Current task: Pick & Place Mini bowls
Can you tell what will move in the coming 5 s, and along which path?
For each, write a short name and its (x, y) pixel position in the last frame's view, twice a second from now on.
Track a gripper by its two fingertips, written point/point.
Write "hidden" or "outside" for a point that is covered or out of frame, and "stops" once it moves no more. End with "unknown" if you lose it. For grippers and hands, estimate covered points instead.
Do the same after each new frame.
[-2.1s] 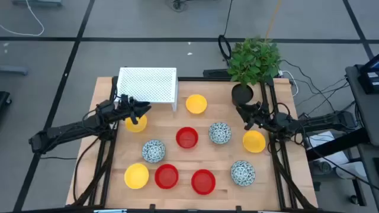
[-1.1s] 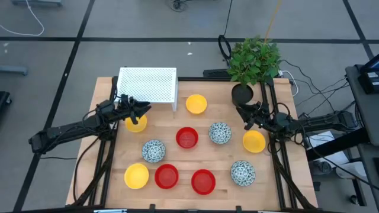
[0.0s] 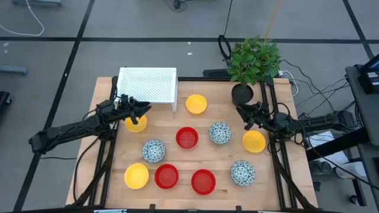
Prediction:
robot's left gripper: (151, 103)/(152, 106) (151, 103)/(152, 106) (151, 103)/(152, 106) (151, 103)/(152, 106) (151, 103)/(152, 106) (148, 99)/(149, 102) (153, 111)/(153, 116) (143, 131)/(145, 136) (140, 128)/(144, 132) (139, 131)/(143, 135) (147, 135)/(147, 135)

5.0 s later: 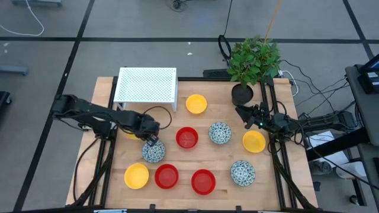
yellow mini bowl: (134, 129) (132, 106) (129, 83) (128, 74) (127, 74) hidden (127, 74) stops
yellow mini bowl: (136, 176) (136, 176) (136, 176) (136, 176) (136, 176) (136, 176) (136, 176) (136, 176) (136, 176) (136, 175) (136, 164)
robot's left gripper: (147, 135)/(147, 135) (162, 100)/(162, 101) (139, 82)/(140, 83) (135, 81)/(136, 82) (132, 78)/(136, 82) (138, 80)/(144, 85) (154, 133)/(157, 139) (140, 173)/(145, 180) (139, 182)/(142, 192) (141, 183)/(143, 189) (138, 179)/(138, 179)

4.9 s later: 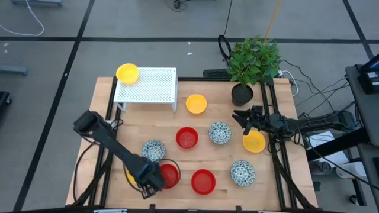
yellow mini bowl: (137, 173) (131, 131) (125, 89) hidden hidden hidden (126, 70) stops
robot's left gripper: (139, 181)/(140, 182) (151, 136)/(152, 137) (138, 81)/(138, 81) (132, 77)/(132, 77) (131, 75)/(131, 76) (130, 74)/(132, 77) (138, 71)/(144, 76) (158, 114)/(161, 119) (155, 147)/(155, 154) (154, 158)/(152, 166) (154, 157)/(152, 165)
robot's right gripper: (233, 116)/(234, 113) (233, 116)/(235, 112) (235, 112)/(237, 109) stops

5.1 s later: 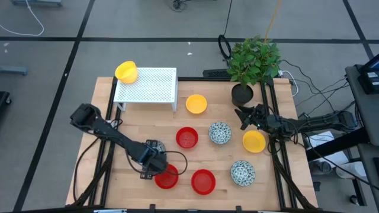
blue patterned mini bowl: (153, 151) (153, 147) (150, 121) (147, 88) hidden hidden hidden hidden (143, 89) stops
robot's left gripper: (153, 157)/(152, 164) (153, 158)/(152, 159) (162, 130)/(162, 132) (149, 98)/(150, 99) (145, 95)/(146, 96) (146, 97)/(147, 98) (147, 90)/(150, 96) (172, 86)/(174, 92) (188, 101)/(189, 108) (195, 109)/(196, 116) (195, 113)/(196, 117)

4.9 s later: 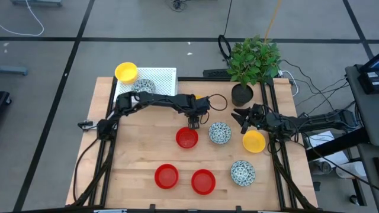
yellow mini bowl: (196, 104) (193, 98) (175, 79) (131, 58) (120, 68) (124, 70) stops
blue patterned mini bowl: (220, 133) (220, 133) (220, 133) (220, 133) (220, 133) (220, 133) (220, 133) (220, 133) (220, 133) (219, 130) (215, 120)
robot's left gripper: (195, 112)/(196, 118) (198, 113)/(198, 113) (178, 90)/(179, 90) (140, 70)/(140, 70) (130, 76)/(130, 76) (133, 78)/(133, 78) (131, 73)/(136, 77) (137, 68)/(141, 72) (160, 77)/(163, 81) (166, 89)/(168, 94) (167, 97)/(169, 102)
robot's right gripper: (232, 112)/(234, 109) (232, 113)/(234, 109) (229, 117)/(230, 113) (221, 119)/(223, 114) (219, 120)/(221, 115) (219, 120)/(221, 115) (219, 122)/(221, 117) (222, 130)/(224, 124) (226, 146)/(224, 140) (225, 141)/(224, 138) (215, 132)/(215, 131)

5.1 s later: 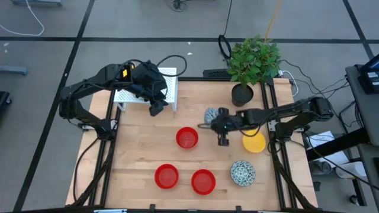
blue patterned mini bowl: (214, 118) (202, 114) (196, 113) (193, 114) stops
red mini bowl: (187, 137) (187, 137) (187, 137) (187, 137) (187, 137) (187, 137) (187, 137) (187, 135) (186, 132) (187, 94) (171, 75)
robot's left gripper: (166, 98)/(168, 104) (168, 103)/(169, 109) (167, 105)/(168, 110) (165, 106)/(166, 112) (163, 116)/(164, 122) (179, 129)/(177, 135) (181, 142)/(178, 147) (181, 140)/(179, 144) (181, 142)/(181, 142) (188, 107)/(188, 107) (173, 83)/(173, 83)
robot's right gripper: (211, 128)/(211, 128) (200, 122)/(200, 122) (194, 122)/(194, 122) (191, 124)/(192, 119) (204, 114)/(206, 108) (220, 108)/(224, 102) (220, 115)/(223, 110) stops

